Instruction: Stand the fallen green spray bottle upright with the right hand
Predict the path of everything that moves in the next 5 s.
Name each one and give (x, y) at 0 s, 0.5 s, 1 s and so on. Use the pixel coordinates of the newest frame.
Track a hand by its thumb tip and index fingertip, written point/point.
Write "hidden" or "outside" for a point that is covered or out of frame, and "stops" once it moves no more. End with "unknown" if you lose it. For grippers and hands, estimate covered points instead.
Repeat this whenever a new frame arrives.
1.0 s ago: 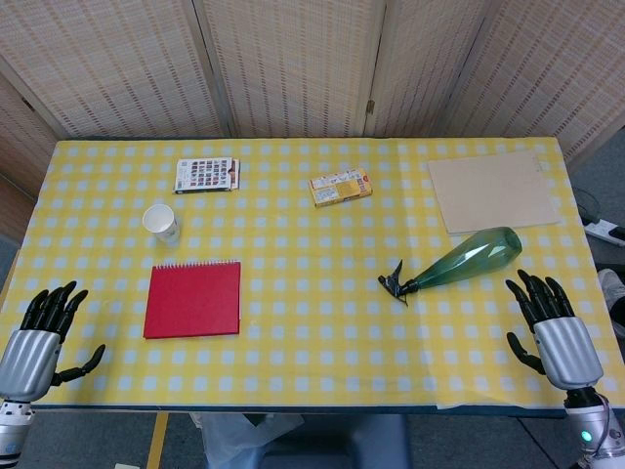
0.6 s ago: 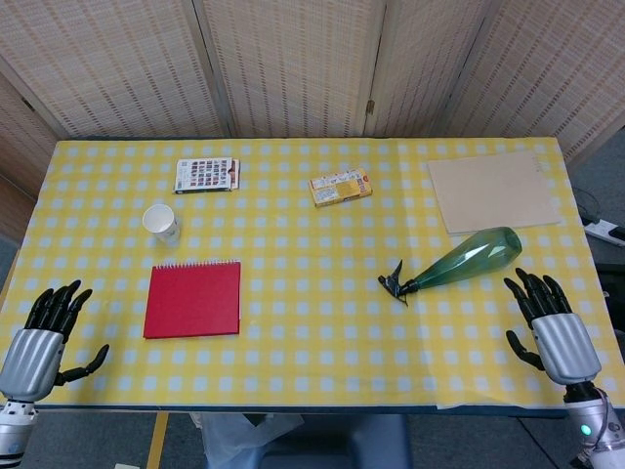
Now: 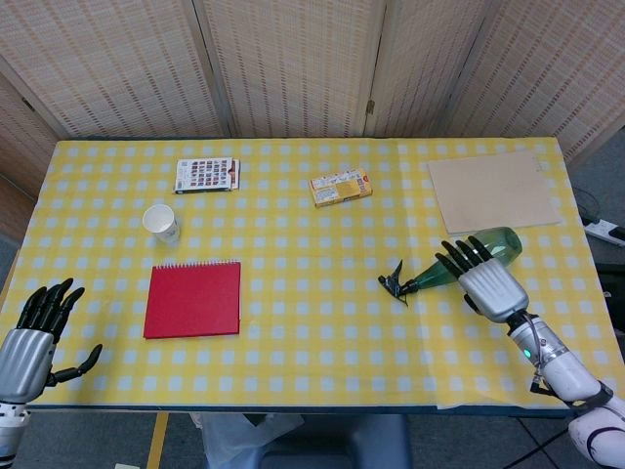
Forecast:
green spray bottle: (463, 262) (463, 262) (463, 262) (452, 253) (414, 250) (402, 236) (392, 245) (395, 253) (401, 256) (412, 257) (418, 255)
right robot hand: (466, 296)/(436, 254) (436, 280)/(413, 251) (433, 280)/(412, 253) (429, 276)/(411, 250) (401, 268)/(391, 242) (402, 242)/(396, 216) (391, 252)/(386, 225) (392, 259)/(388, 233) (398, 261)/(394, 236) (410, 265)/(405, 236) (425, 266)/(422, 229)

